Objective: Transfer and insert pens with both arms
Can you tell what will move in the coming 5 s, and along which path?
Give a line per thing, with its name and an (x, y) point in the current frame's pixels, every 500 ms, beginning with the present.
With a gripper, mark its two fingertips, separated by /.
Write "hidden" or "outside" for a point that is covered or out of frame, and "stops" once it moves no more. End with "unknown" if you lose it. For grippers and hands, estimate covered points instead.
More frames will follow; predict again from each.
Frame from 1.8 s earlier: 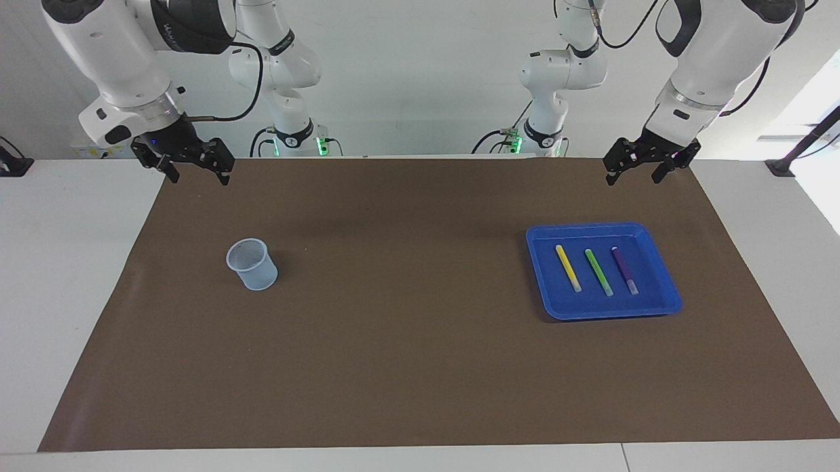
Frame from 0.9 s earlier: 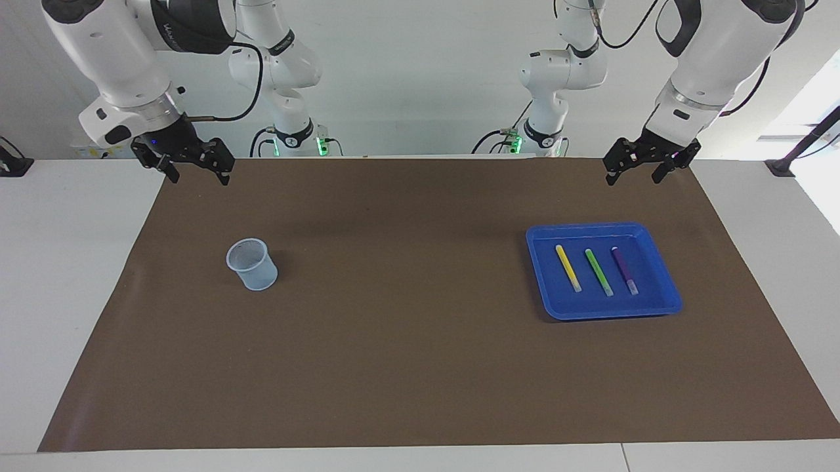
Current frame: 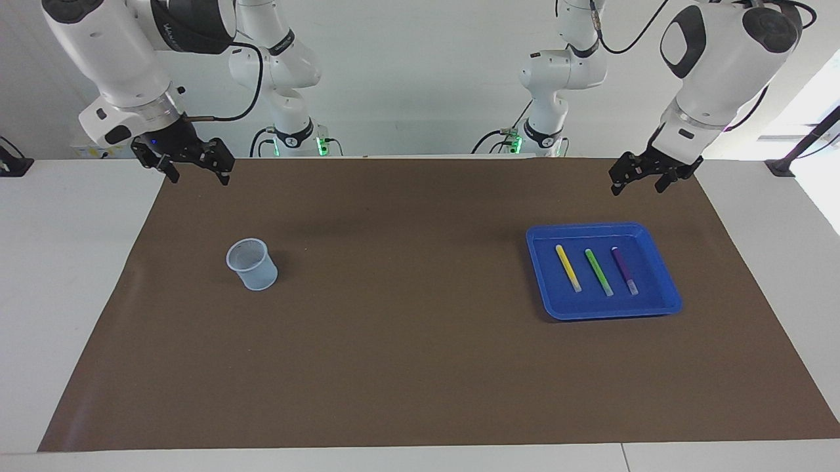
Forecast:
purple pen: (625, 270) (625, 270) (625, 270) (625, 270) (625, 270) (626, 270) (633, 265) (606, 240) (540, 209) (506, 200) (477, 195)
robot's left gripper: (618, 192)/(658, 189) (636, 230)/(671, 227) (621, 265)/(654, 263) (614, 274)/(643, 274) (618, 276)/(636, 276) (624, 278)/(630, 278) (632, 272)/(638, 272) (612, 248)/(617, 247) (544, 220)/(548, 216) (480, 206)/(481, 201) (466, 203)/(466, 197)
robot's right gripper: (177, 179)/(224, 181) (177, 179)/(224, 181) (178, 178)/(225, 181) (183, 175)/(230, 177) (196, 167)/(242, 166) (228, 178)/(271, 174) (267, 192)/(299, 190) (337, 190)/(364, 190) (382, 182)/(409, 182) (401, 175)/(426, 175) (405, 174)/(429, 173)

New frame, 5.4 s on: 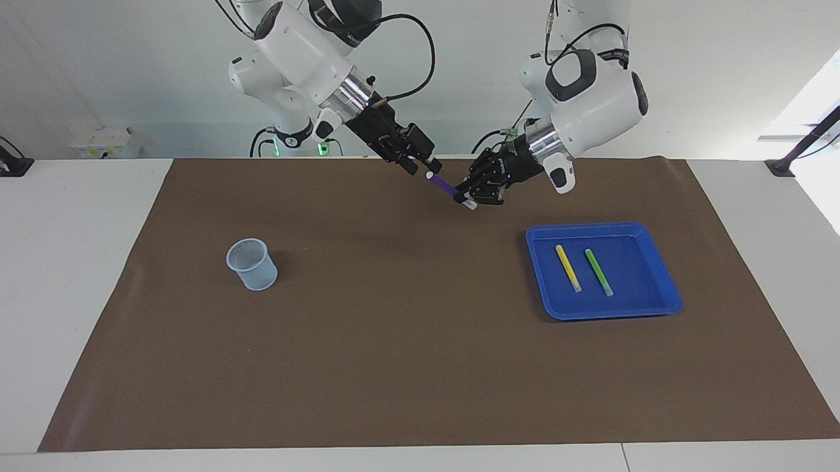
purple pen: (451, 190) (451, 190) (451, 190) (453, 190) (453, 190) (453, 190) (448, 189) (442, 188) (339, 193) (252, 205) (233, 223)
robot's left gripper: (457, 200)/(457, 194) (457, 198)/(457, 193) (458, 199)/(457, 193) (458, 199)/(458, 194) (458, 199)/(458, 194) (459, 200)/(458, 194) (458, 200)/(457, 194) (474, 208)/(468, 180) (527, 228)/(517, 199) (584, 242)/(579, 218) (597, 260)/(615, 245)
robot's right gripper: (417, 171)/(439, 169) (421, 174)/(439, 172) (424, 175)/(440, 173) (427, 175)/(439, 174) (427, 176)/(439, 175) (428, 178)/(439, 176) (432, 177)/(437, 177) (424, 177)/(429, 176) (321, 182)/(327, 180) (235, 194)/(243, 190) (221, 215)/(228, 210)

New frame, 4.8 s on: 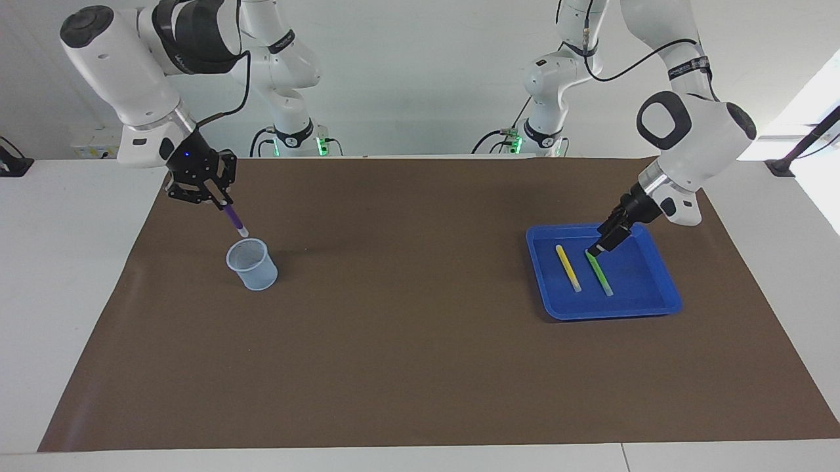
purple pen: (232, 216) (237, 228) (244, 225) (244, 226) (247, 231) (249, 258) stops
green pen: (598, 271) (598, 271) (598, 271) (598, 271) (599, 271) (602, 271) (609, 263) (566, 243) (524, 216) (478, 193) (450, 187)
robot's left gripper: (594, 253)/(602, 234) (599, 273)/(628, 264) (590, 278)/(623, 277) (590, 277)/(615, 276) (596, 277)/(605, 276) (600, 276)/(606, 275) (607, 267)/(613, 267) (568, 249)/(572, 246) (525, 223)/(526, 217) (476, 198)/(476, 193) (451, 196)/(450, 190)
robot's right gripper: (221, 207)/(229, 202) (229, 222)/(235, 217) (235, 216)/(242, 212) (225, 219)/(231, 215) (238, 223)/(245, 218) (229, 228)/(248, 214) (235, 208)/(275, 184) (310, 185)/(343, 174) (346, 178)/(373, 174) (398, 178)/(426, 174) (417, 190)/(451, 186)

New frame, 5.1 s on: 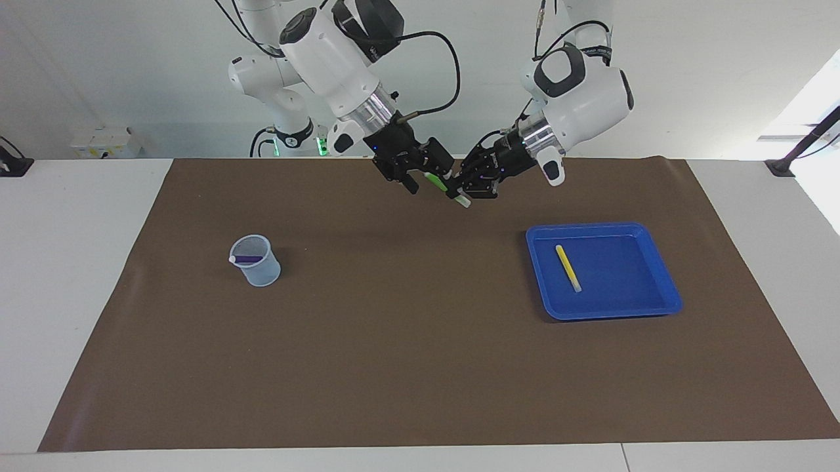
green pen: (446, 187) (448, 191) (449, 191) (449, 193) (449, 193) (446, 193) (383, 188) (247, 198) (231, 221) (236, 229) (243, 238)
robot's left gripper: (449, 196)/(448, 191) (451, 199)/(449, 193) (451, 199)/(450, 193) (452, 201)/(451, 195) (453, 201)/(451, 195) (452, 201)/(450, 195) (464, 208)/(455, 179) (488, 218)/(479, 191) (520, 231)/(527, 213) (545, 248)/(572, 239) (553, 272)/(585, 269)
robot's right gripper: (418, 190)/(453, 186) (418, 183)/(452, 180) (419, 183)/(448, 181) (424, 185)/(445, 183) (432, 185)/(441, 184) (433, 184)/(440, 184) (367, 183)/(374, 181) (233, 194)/(240, 190) (216, 222)/(222, 217) (226, 224)/(233, 219) (228, 222)/(238, 215)

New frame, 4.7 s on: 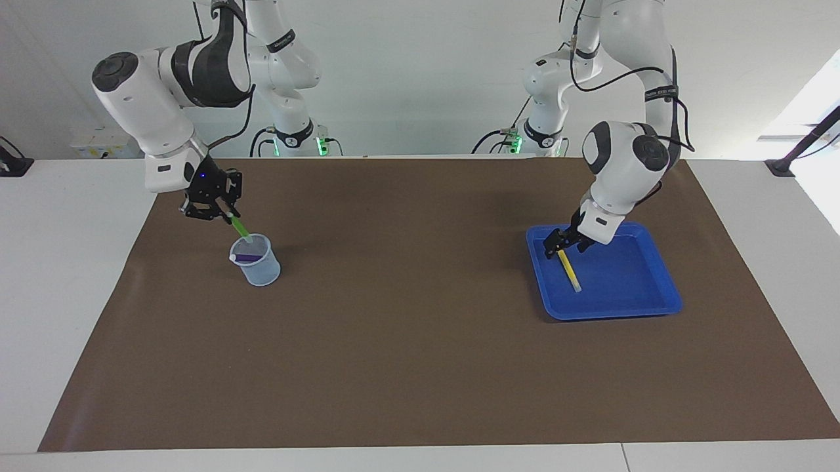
green pen: (240, 228) (245, 243) (253, 253) stops
yellow pen: (568, 267) (568, 267) (569, 267) (574, 266) (572, 256) (543, 238) (496, 214) (453, 189) (440, 187) stops
robot's left gripper: (550, 258)/(580, 252) (553, 274)/(585, 271) (564, 275)/(576, 274) (569, 275)/(575, 275) (578, 265)/(584, 264) (547, 249)/(549, 245) (501, 224)/(501, 218) (455, 197)/(454, 191) (440, 195)/(438, 190) stops
robot's right gripper: (230, 222)/(236, 217) (227, 224)/(236, 217) (221, 218)/(245, 199) (255, 195)/(279, 180) (312, 185)/(333, 177) (332, 186)/(350, 182) (347, 186)/(366, 181) (390, 187)/(409, 181) (398, 187)/(420, 182) (398, 186)/(420, 180) (413, 181)/(433, 175)

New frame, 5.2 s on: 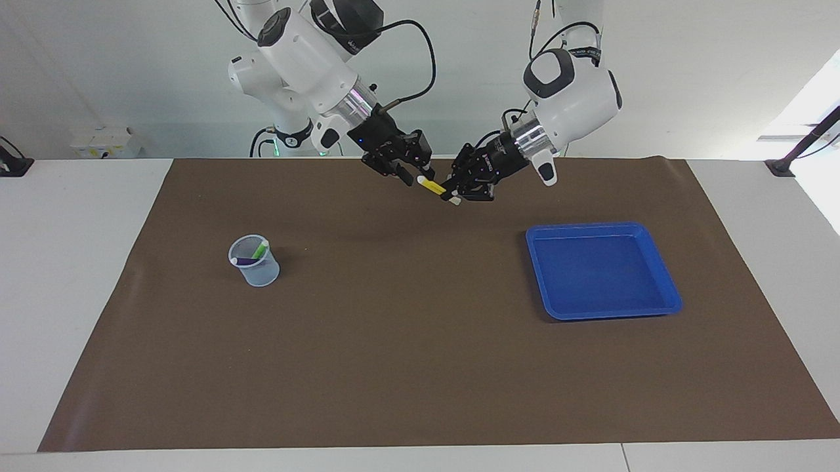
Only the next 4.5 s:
yellow pen: (438, 190) (438, 190) (438, 190) (438, 190) (438, 190) (437, 190) (418, 188) (340, 189) (252, 200) (231, 215)
robot's left gripper: (443, 199)/(441, 193) (443, 199)/(441, 193) (443, 199)/(441, 193) (443, 199)/(441, 193) (443, 200)/(441, 193) (442, 199)/(440, 193) (450, 208)/(440, 184) (461, 214)/(447, 180) (476, 221)/(461, 189) (477, 221)/(463, 190)
robot's right gripper: (413, 182)/(433, 177) (413, 188)/(432, 183) (421, 192)/(432, 189) (416, 191)/(437, 185) (420, 190)/(435, 186) (425, 189)/(432, 187) (420, 188)/(428, 186) (333, 187)/(340, 184) (234, 202)/(241, 196) (226, 218)/(233, 213)

